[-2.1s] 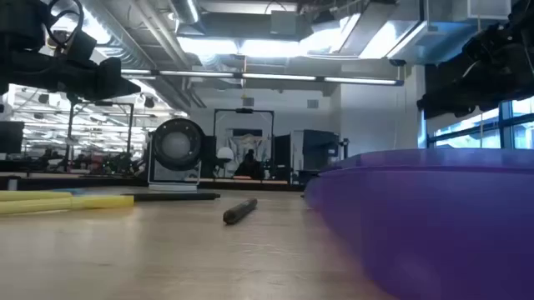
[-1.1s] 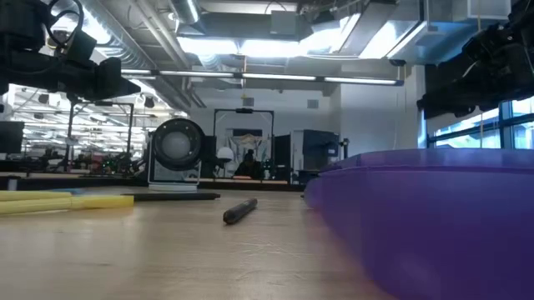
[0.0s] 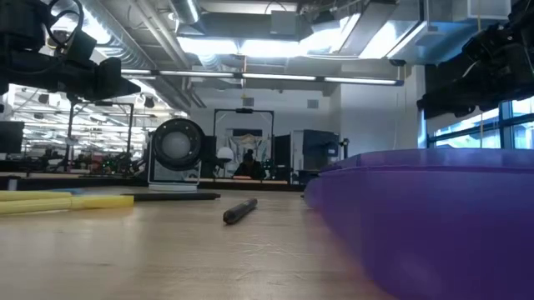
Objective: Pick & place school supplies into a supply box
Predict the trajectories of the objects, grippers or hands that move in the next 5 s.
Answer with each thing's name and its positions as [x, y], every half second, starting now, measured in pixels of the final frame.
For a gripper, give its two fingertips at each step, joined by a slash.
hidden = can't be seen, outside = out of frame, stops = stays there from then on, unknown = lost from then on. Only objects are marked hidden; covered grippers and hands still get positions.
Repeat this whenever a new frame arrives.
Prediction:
grey marker with black cap: hidden hidden hidden hidden hidden hidden hidden hidden [480, 98] [455, 25] hidden
robot's right gripper: [429, 90]/[423, 96] [429, 90]/[423, 96] [426, 54]/[422, 69] [473, 110]/[487, 115] outside outside outside outside outside outside outside

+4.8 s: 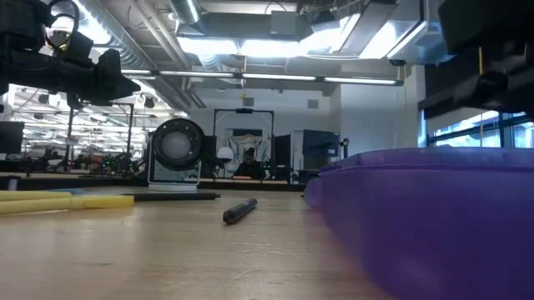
robot's left gripper: [134, 93]/[140, 89] [134, 93]/[140, 89] [134, 93]/[140, 89] [134, 94]/[140, 90] [134, 6]/outside outside [159, 46]/[156, 38] [91, 133]/[96, 135] [76, 155]/[85, 159] [61, 174]/[69, 178] [52, 199]/[61, 203]
robot's right gripper: outside outside outside [519, 10]/[503, 21] [462, 6]/[459, 16] [438, 2]/[437, 9] [447, 3]/[445, 13] [454, 9]/[452, 19] [460, 8]/[455, 17] [466, 6]/[461, 17] [466, 6]/[460, 16]

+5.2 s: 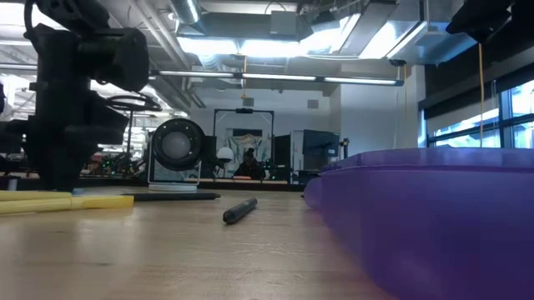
blue pen: [30, 193] [35, 193] [106, 138] [265, 20] [338, 28] [380, 59] [447, 82] [499, 125] hidden hidden hidden
robot's left gripper: [52, 199]/[60, 203] [61, 200]/[61, 200] [152, 145]/[153, 145] outside [382, 5]/[382, 5] outside outside outside outside outside [394, 90]/[407, 73]
robot's right gripper: [465, 7]/[459, 16] [477, 3]/[470, 14] [478, 4]/[470, 14] [463, 11]/[456, 19] outside [503, 3]/[483, 17] outside/[482, 5] outside/[484, 10] outside/[485, 13] [509, 19]/[492, 31] [511, 25]/[495, 37]

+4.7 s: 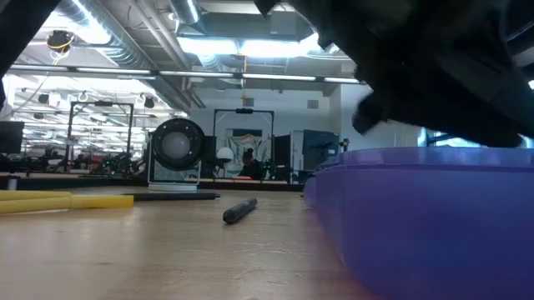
yellow pen: [25, 196] [25, 196] [25, 196] [25, 196] [25, 196] [25, 196] [25, 196] [28, 197] [32, 197] [164, 78] [283, 76]
robot's left gripper: [523, 136]/outside [312, 89]/[323, 80] [189, 127]/[193, 132] [117, 123]/[126, 125] [2, 159]/[16, 164] outside/[2, 172] outside outside outside [125, 125]/[126, 122] outside
robot's right gripper: [510, 21]/[493, 33] [512, 25]/[495, 37] [514, 30]/[498, 42] [521, 46]/[505, 56] [520, 46]/[505, 56] [519, 45]/[504, 55] [519, 45]/[504, 55] [519, 44]/[504, 54] [519, 44]/[504, 54] [519, 45]/[504, 55] [502, 49]/[490, 57]

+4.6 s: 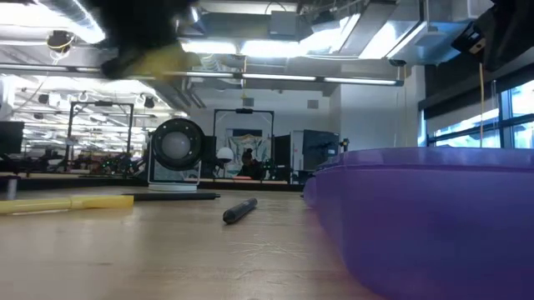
yellow pen: [197, 48] [304, 83] [411, 117] [497, 145] hidden hidden hidden hidden hidden hidden hidden
robot's left gripper: [196, 60]/[197, 55] [395, 18]/[397, 13] [439, 172]/[444, 170] [427, 192]/[437, 185] [421, 140]/[435, 121] outside [375, 11]/outside [370, 15]/[371, 1] [357, 26]/[358, 12] [358, 26]/[358, 13] outside
robot's right gripper: [516, 45]/[502, 55] [502, 49]/[490, 58] [502, 49]/[490, 58] outside outside outside outside outside outside outside outside

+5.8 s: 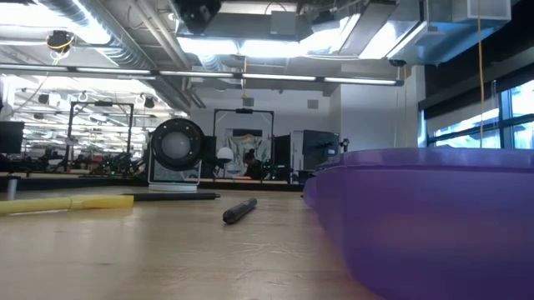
black pen: hidden [511, 32] [482, 100] hidden hidden hidden hidden hidden hidden hidden hidden
robot's left gripper: outside [183, 17]/[176, 7] [171, 31]/[165, 22] [170, 31]/[164, 22] [168, 30]/[161, 18] stops
robot's right gripper: outside outside [468, 112]/[453, 119] [492, 173]/[473, 176] outside/[495, 125] outside outside outside outside outside outside

